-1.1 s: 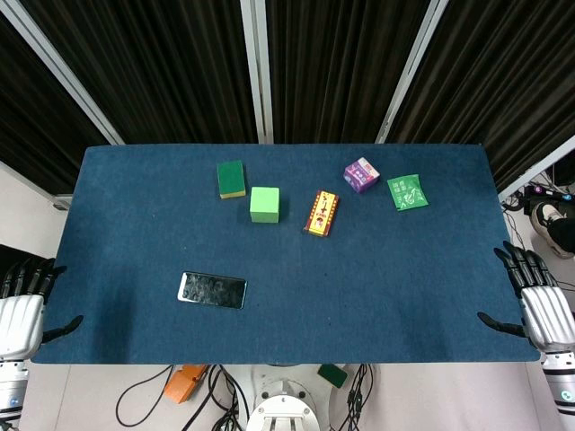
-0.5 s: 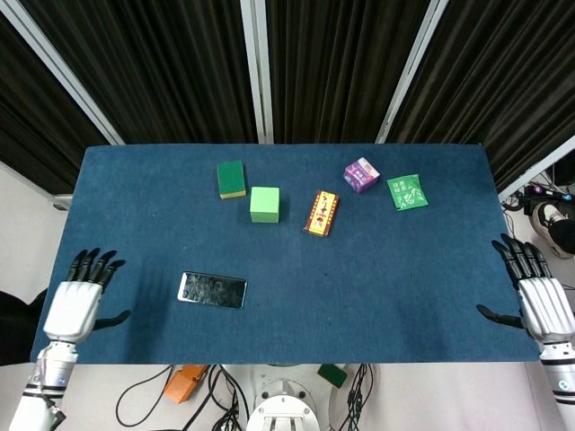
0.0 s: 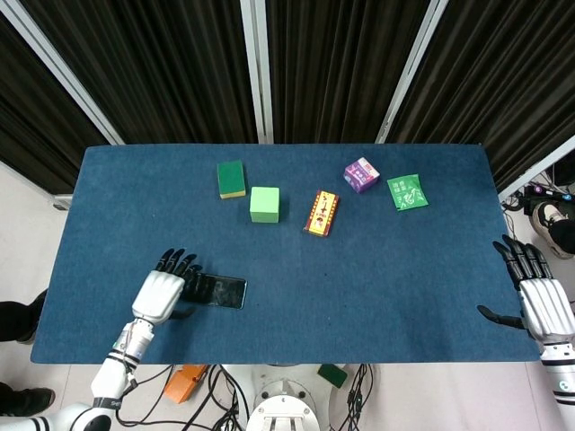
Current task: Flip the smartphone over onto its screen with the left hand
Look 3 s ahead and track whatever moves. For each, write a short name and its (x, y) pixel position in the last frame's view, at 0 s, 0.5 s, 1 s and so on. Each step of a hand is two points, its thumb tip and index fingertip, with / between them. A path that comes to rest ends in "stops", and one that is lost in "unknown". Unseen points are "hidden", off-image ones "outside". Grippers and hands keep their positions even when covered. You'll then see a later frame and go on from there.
left robot hand: (194, 310)/(201, 267) (204, 309)/(210, 268) (210, 308)/(214, 271) (213, 303)/(216, 272) (209, 298)/(215, 276) (212, 290)/(218, 268) (207, 279)/(216, 252)

